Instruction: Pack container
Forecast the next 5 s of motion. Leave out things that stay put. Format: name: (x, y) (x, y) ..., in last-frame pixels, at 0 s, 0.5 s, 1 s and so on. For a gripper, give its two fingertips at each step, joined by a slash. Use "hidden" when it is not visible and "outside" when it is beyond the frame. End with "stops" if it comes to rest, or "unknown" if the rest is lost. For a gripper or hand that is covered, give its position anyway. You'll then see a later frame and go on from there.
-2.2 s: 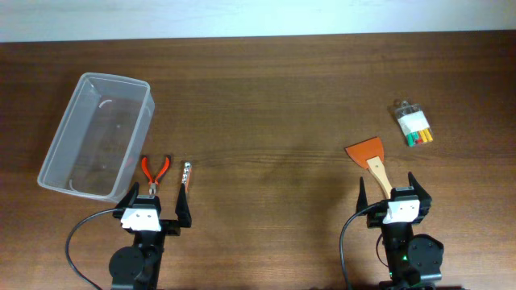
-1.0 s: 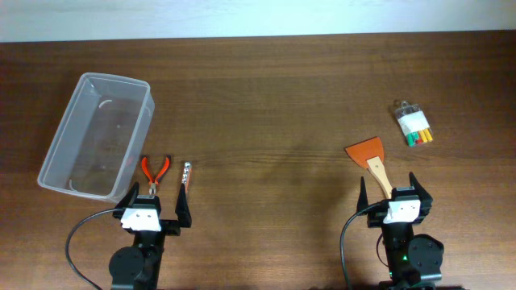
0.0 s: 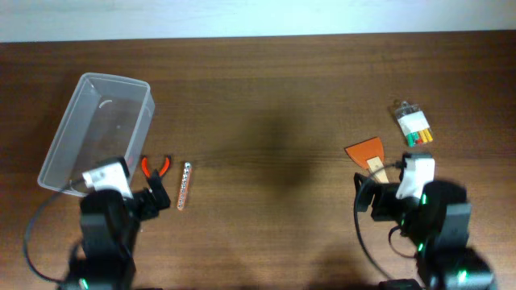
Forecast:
clear plastic container: (98, 136) (98, 136) (98, 136) (98, 136) (99, 134) (102, 131) (159, 115) (216, 99) (276, 137) (280, 145) (278, 148)
robot's left gripper: (112, 186)/(155, 173) (93, 179)/(136, 158) (70, 208)/(95, 169) (80, 213)/(98, 177) (90, 208)/(100, 190) (93, 197)/(95, 194) (94, 187)/(95, 184) (154, 137)/(155, 137) (212, 155)/(212, 155) (216, 163)/(217, 163) (205, 167)/(220, 166)
robot's right gripper: (356, 176)/(398, 176) (354, 162)/(396, 166) (351, 165)/(393, 166) (352, 172)/(394, 172) (352, 172)/(394, 172) (352, 172)/(394, 171) (356, 172)/(399, 171) (396, 160)/(444, 171) stops

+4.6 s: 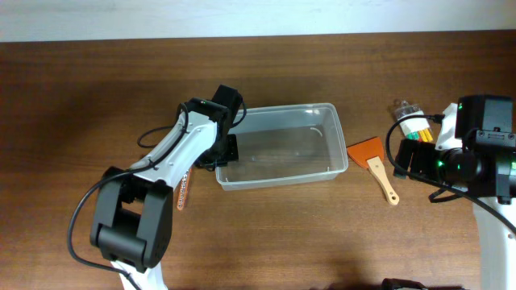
red-handled pliers: hidden hidden hidden (155, 173) (155, 173) (155, 173) (155, 173) (149, 160) (143, 146) (167, 146) (210, 153)
robot's left gripper: (217, 164)/(218, 164) (205, 167)/(220, 166) (198, 143)/(215, 143) (128, 115)/(165, 120) (124, 164)/(155, 165) (132, 166)/(160, 165) (134, 175)/(157, 172) (146, 177)/(148, 177) (144, 172)/(147, 171) (188, 101)/(191, 101) (252, 136)/(253, 138)

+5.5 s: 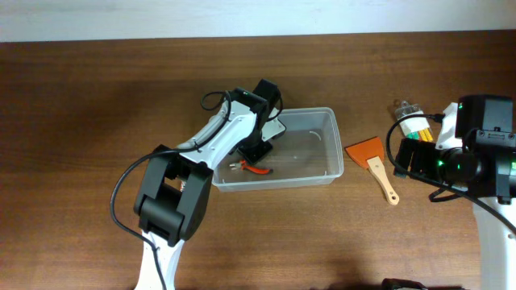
robot's left gripper: (246, 150)/(257, 162) (240, 107)/(257, 122) (91, 86)/(120, 85) (83, 120)/(108, 112) (98, 150)/(123, 142) (116, 158)/(140, 151) (109, 160)/(135, 153) stops
robot's right gripper: (397, 159)/(445, 171) (398, 157)/(445, 169) (412, 213)/(468, 225) (410, 190)/(464, 198) (402, 224)/(457, 231) (391, 174)/(437, 173) (384, 189)/(426, 191) (382, 177)/(423, 177) (374, 191)/(409, 187) (373, 190)/(406, 185) (382, 188)/(398, 186)

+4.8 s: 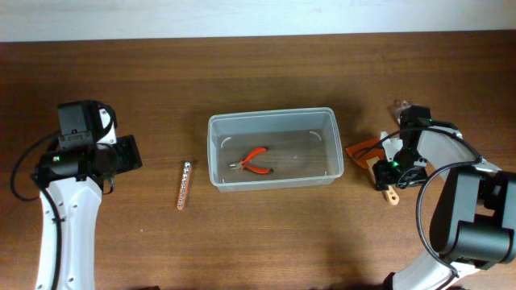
orange scraper with wooden handle: (372, 165) (376, 165) (381, 164) (381, 164) (380, 150) (348, 96) (257, 136) (258, 154) (259, 161) stops
robot's right gripper: (379, 189)/(400, 186) (386, 187)/(393, 186) (388, 186)/(391, 186) (388, 186)/(390, 186) (386, 172)/(388, 172) (345, 122)/(347, 120) (286, 149)/(286, 147) (283, 164)/(284, 160) (280, 155)/(284, 143) (379, 93)/(379, 93) (369, 137)/(369, 137)

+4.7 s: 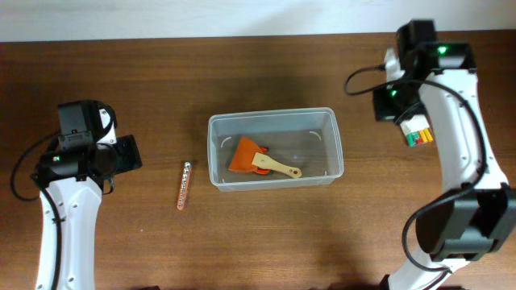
clear plastic container: (276, 149) (276, 149) (272, 150) (267, 150) stops
red-handled pliers: (253, 161) (253, 161) (250, 162) (246, 162) stops
robot's right gripper: (384, 118)/(384, 118) (359, 146)/(359, 146) (339, 148)/(339, 148) (332, 148)/(332, 148) (365, 107)/(402, 105) (449, 78)/(499, 74) (416, 111)/(453, 107) (401, 121)/(435, 117) (394, 133)/(426, 129) (395, 131)/(425, 128) (403, 129)/(416, 127)

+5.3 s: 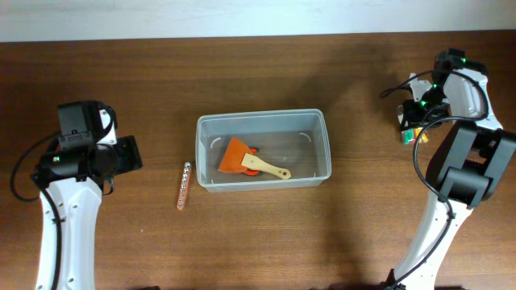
clear packet of colored pieces: (411, 123) (412, 112) (343, 100) (273, 147) (274, 160) (276, 161) (278, 160) (278, 160) (279, 159) (282, 157) (285, 155)
robot's left gripper: (108, 161)/(135, 153) (108, 161)/(135, 153) (109, 162)/(135, 155) (109, 164)/(135, 157) (109, 164)/(135, 157) (109, 164)/(135, 157) (149, 154)/(181, 158) (153, 169)/(193, 176) (156, 191)/(195, 195) (165, 190)/(200, 193) (170, 184)/(197, 187)
robot's right gripper: (404, 128)/(414, 127) (404, 115)/(415, 115) (319, 104)/(328, 93) (273, 157)/(276, 145) (273, 169)/(277, 152) (274, 175)/(279, 151) (354, 95)/(400, 70) (405, 111)/(455, 110) (392, 128)/(436, 128) (390, 128)/(434, 127) (389, 126)/(433, 126)

